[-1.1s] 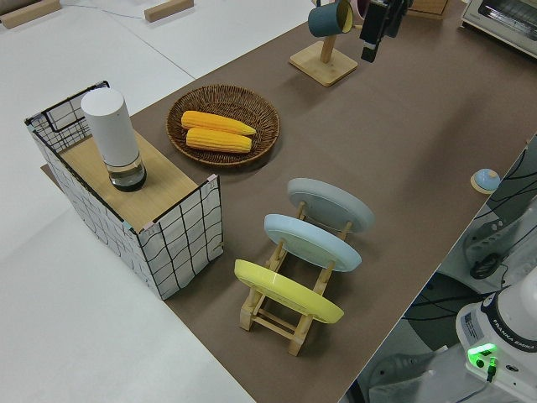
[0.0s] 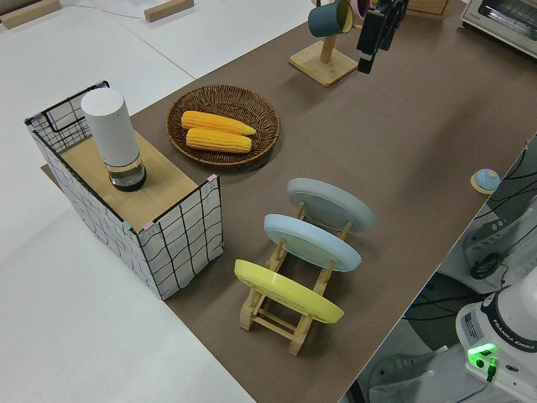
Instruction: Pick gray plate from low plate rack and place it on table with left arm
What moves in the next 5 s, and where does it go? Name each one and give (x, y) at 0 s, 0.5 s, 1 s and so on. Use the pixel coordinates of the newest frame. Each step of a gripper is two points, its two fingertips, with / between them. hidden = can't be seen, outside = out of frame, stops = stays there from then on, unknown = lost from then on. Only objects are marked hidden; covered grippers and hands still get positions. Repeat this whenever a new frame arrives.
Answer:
gray plate: (331, 206) (331, 206) (331, 206) (331, 206) (331, 205) (336, 197) (353, 165) (370, 133) (379, 129) (382, 148) (381, 165)
black robot gripper: (363, 71)/(383, 49) (346, 108)/(369, 94) (333, 145)/(355, 136) (326, 185)/(344, 172) (323, 205)/(335, 193) (329, 192)/(333, 187) (345, 164)/(349, 158) (362, 136)/(364, 130) (370, 133)/(373, 127) (372, 153)/(375, 147) (366, 161)/(370, 154)

